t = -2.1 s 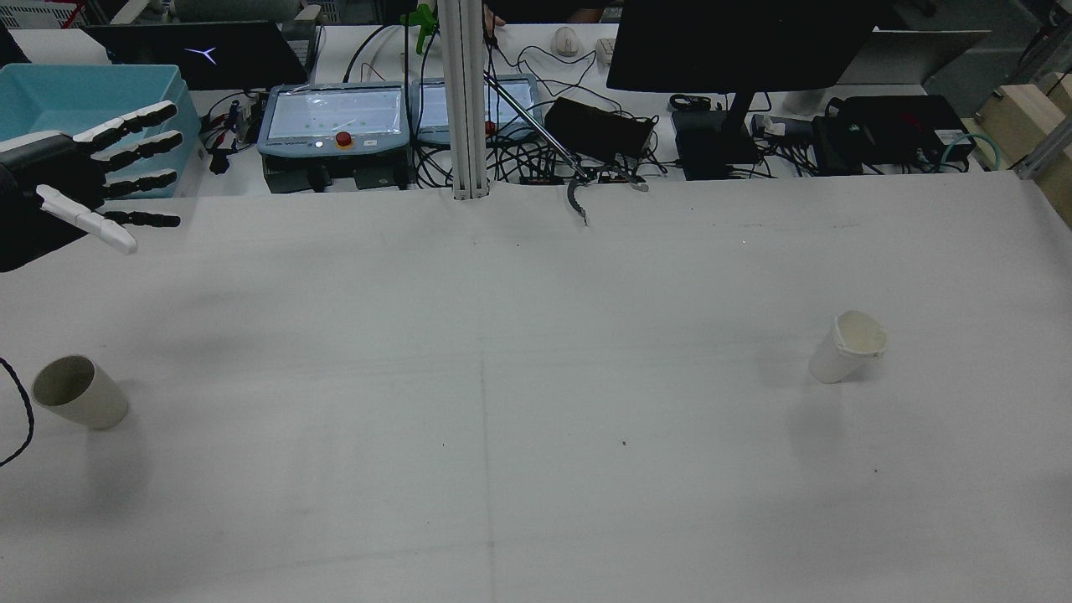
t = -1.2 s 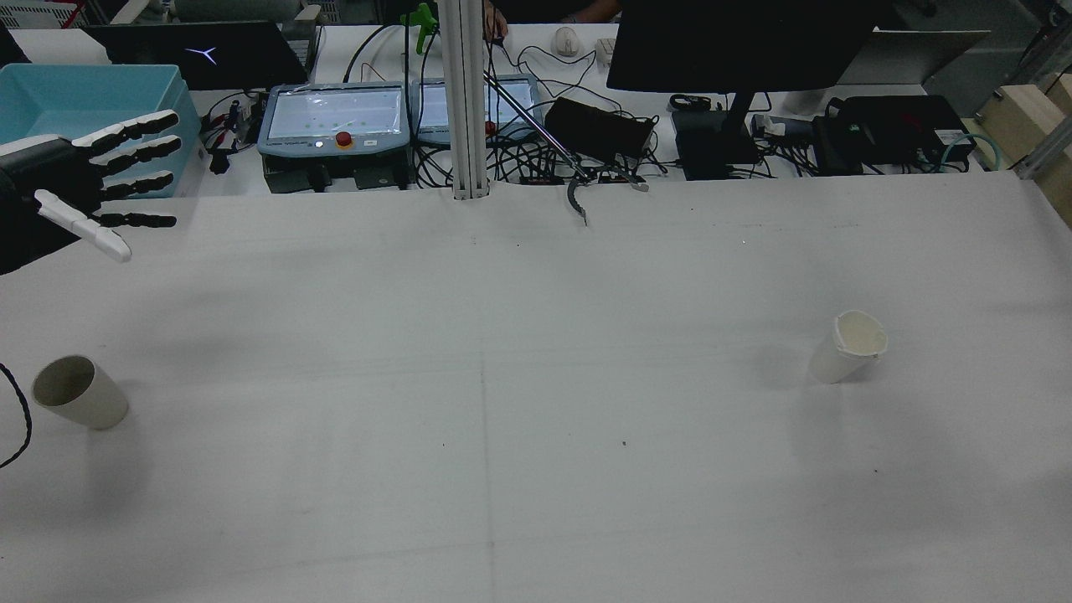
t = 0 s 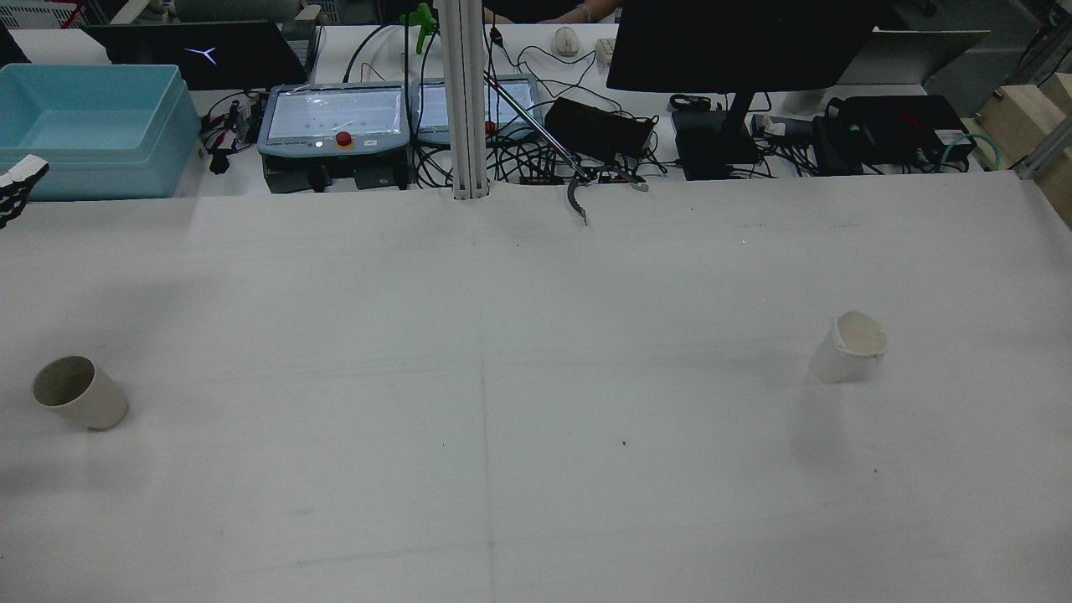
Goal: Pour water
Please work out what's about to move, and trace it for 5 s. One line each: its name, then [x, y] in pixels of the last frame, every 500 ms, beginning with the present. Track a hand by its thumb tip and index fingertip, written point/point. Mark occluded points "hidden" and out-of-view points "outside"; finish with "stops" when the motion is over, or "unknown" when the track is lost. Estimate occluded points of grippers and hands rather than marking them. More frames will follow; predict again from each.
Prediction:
left robot hand: [0, 315]/[47, 164] [7, 359]/[42, 204] [0, 386]/[14, 237] [0, 412]/[19, 269] [12, 432]/[46, 292] [33, 446]/[89, 310] [44, 452]/[110, 329] [58, 453]/[126, 338] [98, 456]/[154, 347] [104, 459]/[156, 352] [104, 457]/[147, 363]

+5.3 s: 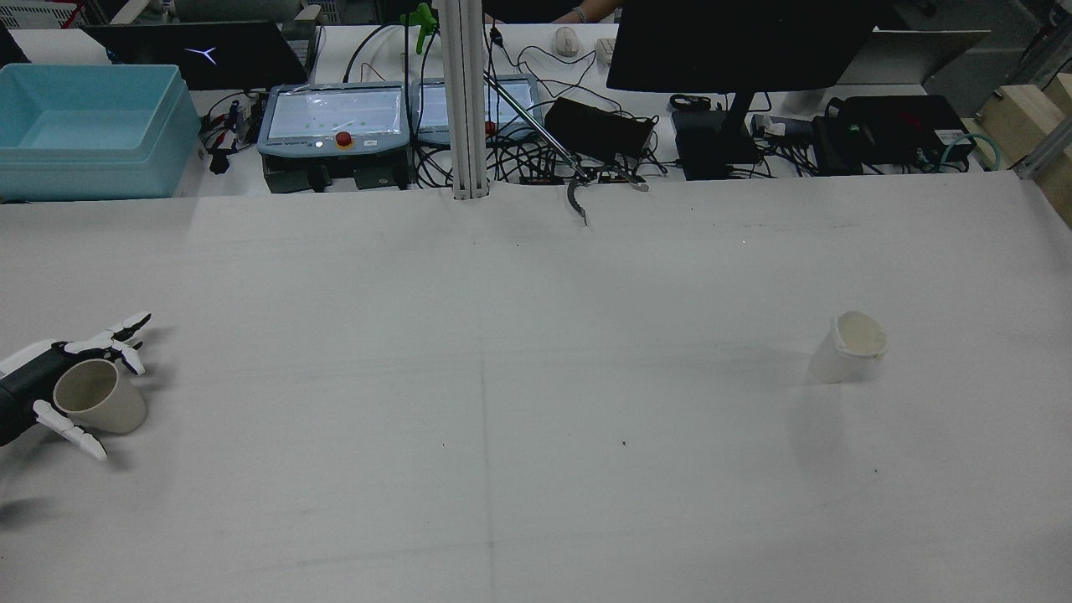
grayish paper cup: [99, 397] [97, 394] [93, 385] [65, 378] [41, 371] [29, 366] [24, 362] [20, 360] [15, 357] stops
left robot hand: [104, 456]/[141, 370] [114, 447]/[132, 373] [117, 430]/[126, 362] [91, 419]/[98, 354] [69, 408]/[73, 346] [56, 402]/[59, 341] [51, 399]/[53, 339] [46, 397]/[48, 336] [39, 394]/[41, 333] stops
right robot hand: outside outside outside outside [947, 258]/[937, 163] [905, 338]/[898, 256] [903, 373]/[902, 299] [888, 370]/[888, 300] [857, 364]/[859, 298] [826, 361]/[828, 300] [804, 365]/[809, 314]

